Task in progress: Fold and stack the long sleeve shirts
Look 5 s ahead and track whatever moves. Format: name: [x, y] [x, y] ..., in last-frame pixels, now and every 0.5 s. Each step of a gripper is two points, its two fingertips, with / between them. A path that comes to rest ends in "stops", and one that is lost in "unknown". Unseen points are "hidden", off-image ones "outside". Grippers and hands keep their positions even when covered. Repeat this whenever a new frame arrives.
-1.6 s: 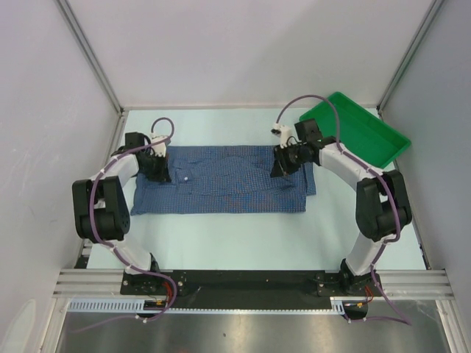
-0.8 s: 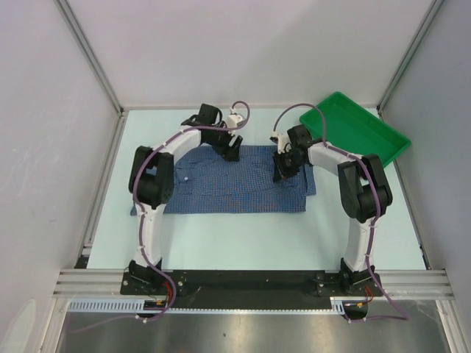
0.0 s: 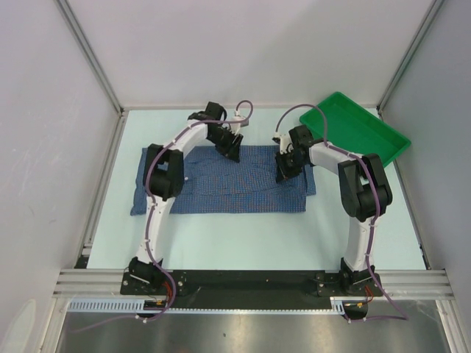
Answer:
robot's left gripper: [235, 157]/[239, 161] [230, 155]/[230, 155] [194, 143]/[207, 150] [172, 142]/[182, 154] [158, 149]/[167, 160] [155, 152]/[166, 163] [152, 186]/[162, 195] [152, 194]/[158, 199] [154, 194]/[155, 194] [145, 188]/[154, 195] [146, 189]/[146, 189]
robot's right gripper: [278, 181]/[279, 181] [278, 181]/[279, 181] [277, 175]/[283, 172] [288, 206]/[293, 202] [286, 190]/[291, 186] [289, 182]/[297, 173] [282, 175]/[289, 168] [287, 177]/[289, 175] [288, 176]/[288, 176] stops

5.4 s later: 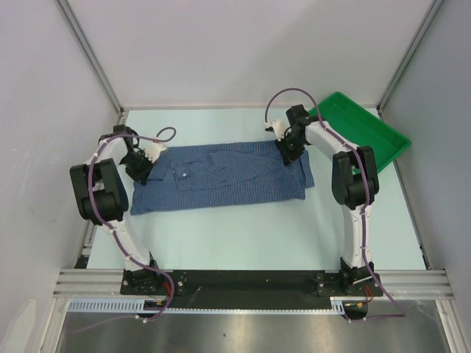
robot's left gripper: [145, 184]/[145, 184] [136, 183]/[148, 191] [132, 208]/[145, 212] [137, 210]/[137, 210] [127, 212]/[129, 214] [124, 196]/[134, 208] [145, 190]/[154, 202] [143, 167]/[155, 179] [150, 160]/[165, 171] [150, 165]/[165, 175] [146, 172]/[160, 182]
robot's right gripper: [286, 165]/[286, 164] [294, 175]/[301, 169] [303, 198]/[310, 193] [303, 193]/[303, 193] [304, 203]/[305, 201] [304, 198]/[309, 193] [296, 198]/[300, 196] [299, 192]/[305, 189] [313, 190]/[322, 190] [297, 207]/[301, 206] [300, 189]/[300, 189]

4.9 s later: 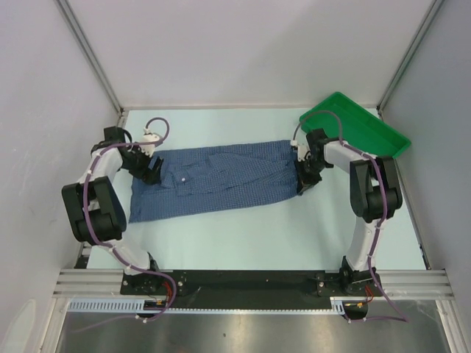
blue checked shirt: [216, 179] [216, 179] [216, 179] [200, 183] [198, 185] [205, 181] [207, 179] [209, 178] [214, 175] [231, 180] [242, 191]
robot's left gripper: [146, 171]/[161, 181] [144, 144]/[157, 153] [151, 161]/[153, 162] [135, 181]/[135, 181] [136, 189]/[136, 189] [138, 197]/[145, 200] [143, 195]/[152, 200] [144, 188]/[153, 194] [156, 191]/[163, 196] [181, 203]/[181, 203] [200, 233]/[200, 233]
robot's right gripper: [299, 192]/[299, 192] [302, 186]/[303, 185] [302, 183]/[311, 182] [275, 192]/[283, 195] [274, 173]/[274, 173] [283, 150]/[283, 150] [278, 162]/[284, 163] [268, 165]/[268, 165] [275, 154]/[275, 154] [281, 150]/[281, 150] [285, 152]/[285, 152]

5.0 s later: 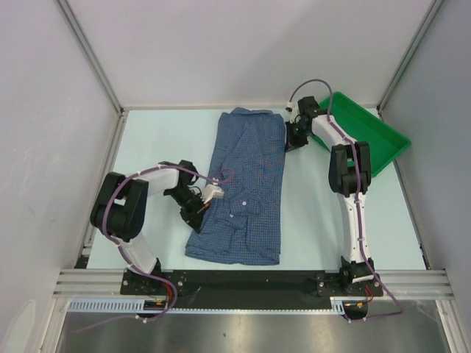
blue checked shirt: [242, 191] [242, 194] [243, 196] [243, 196] [243, 196] [243, 196] [243, 196] [243, 187] [243, 174] [243, 160] [243, 157]
robot's left gripper: [200, 232]/[200, 232] [200, 240]/[203, 245] [189, 186]/[197, 210] [202, 236]/[196, 255] [206, 244]/[195, 262] [210, 251]/[200, 264] [205, 257]/[205, 257] [209, 253]/[209, 253] [219, 189]/[219, 189] [216, 161]/[216, 161] [215, 157]/[216, 159]
robot's right gripper: [286, 152]/[286, 152] [279, 153]/[285, 151] [285, 168]/[298, 156] [287, 249]/[283, 236] [291, 263]/[284, 252] [287, 265]/[278, 253] [279, 256]/[279, 256] [274, 241]/[274, 241] [270, 178]/[270, 178] [272, 151]/[272, 151] [275, 156]/[275, 152]

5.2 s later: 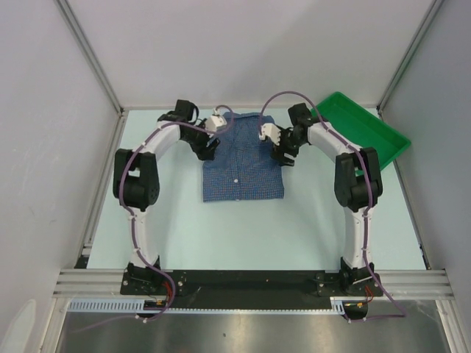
robot's left gripper: [207, 146]/[214, 158] [199, 182]/[210, 187] [204, 190]/[213, 191] [208, 193]/[213, 193] [206, 200]/[209, 201] [200, 180]/[209, 183] [205, 164]/[214, 166] [221, 162]/[221, 162] [214, 155]/[218, 156] [216, 165]/[225, 167] [236, 200]/[241, 196]
robot's right gripper: [280, 164]/[282, 147] [284, 171]/[293, 169] [278, 180]/[286, 183] [280, 191]/[281, 192] [283, 200]/[283, 200] [282, 188]/[289, 190] [275, 161]/[283, 162] [282, 165]/[282, 165] [278, 157]/[285, 157] [273, 160]/[278, 161] [256, 193]/[260, 198]

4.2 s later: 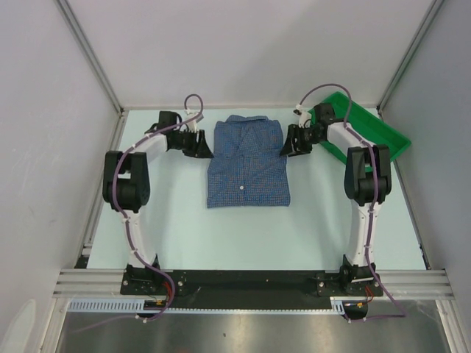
blue checked shirt: [249, 163] [248, 163] [248, 164] [248, 164] [248, 164] [248, 164] [248, 165] [249, 184] [247, 202] [245, 190] [244, 183]
robot's left gripper: [207, 155]/[214, 156] [235, 186]/[242, 189] [230, 200]/[234, 194] [216, 201]/[222, 200] [214, 198]/[223, 200] [232, 199]/[234, 218] [235, 206]/[235, 206] [236, 225]/[236, 225] [231, 230]/[231, 230] [235, 175]/[235, 175] [230, 165]/[231, 171]
robot's right gripper: [281, 155]/[288, 155] [256, 183]/[261, 186] [263, 192]/[267, 198] [265, 188]/[270, 192] [272, 194]/[275, 196] [250, 164]/[252, 164] [247, 169]/[249, 169] [248, 171]/[252, 170] [252, 178]/[255, 177] [268, 154]/[276, 153] [273, 158]/[281, 159]

